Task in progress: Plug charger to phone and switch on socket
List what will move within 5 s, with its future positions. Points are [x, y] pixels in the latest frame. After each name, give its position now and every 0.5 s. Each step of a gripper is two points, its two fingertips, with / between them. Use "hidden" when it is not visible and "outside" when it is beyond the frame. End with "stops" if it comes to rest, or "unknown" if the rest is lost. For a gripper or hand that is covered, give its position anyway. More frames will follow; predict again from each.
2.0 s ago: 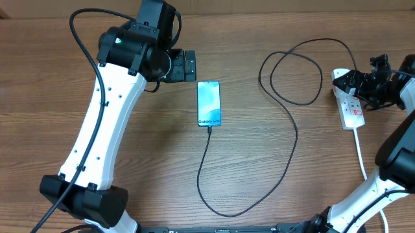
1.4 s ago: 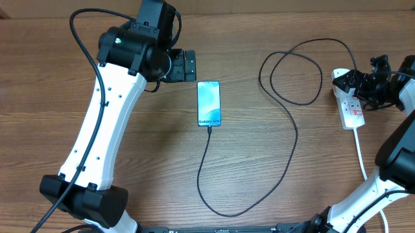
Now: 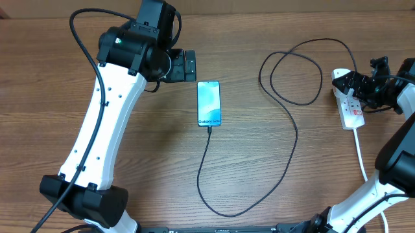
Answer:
robot's right gripper: [333, 84]/[352, 94] [333, 84]/[352, 94] [333, 84]/[352, 95] [333, 84]/[352, 95] [334, 87]/[351, 100] [334, 88]/[352, 102] [345, 85]/[367, 100] [353, 79]/[378, 92] stops

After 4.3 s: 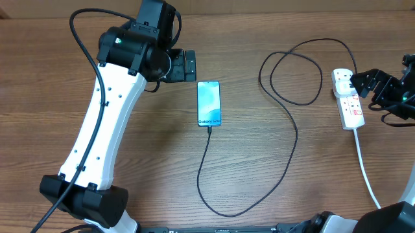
robot's left gripper: [154, 75]/[190, 71] [154, 75]/[190, 71] [154, 67]/[191, 64] [145, 86]/[181, 83] [138, 109]/[171, 108] [111, 124]/[143, 120] [106, 137]/[136, 129] [105, 139]/[140, 136] stops

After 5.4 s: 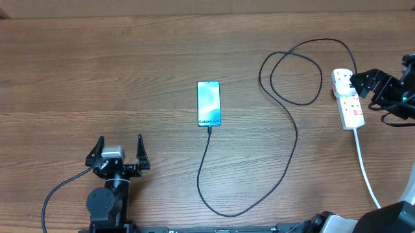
robot's right gripper: [353, 79]/[378, 92] [355, 75]/[381, 87] [325, 86]/[358, 84] [298, 123]/[332, 112] [299, 130]/[336, 123] [310, 129]/[345, 130] stops

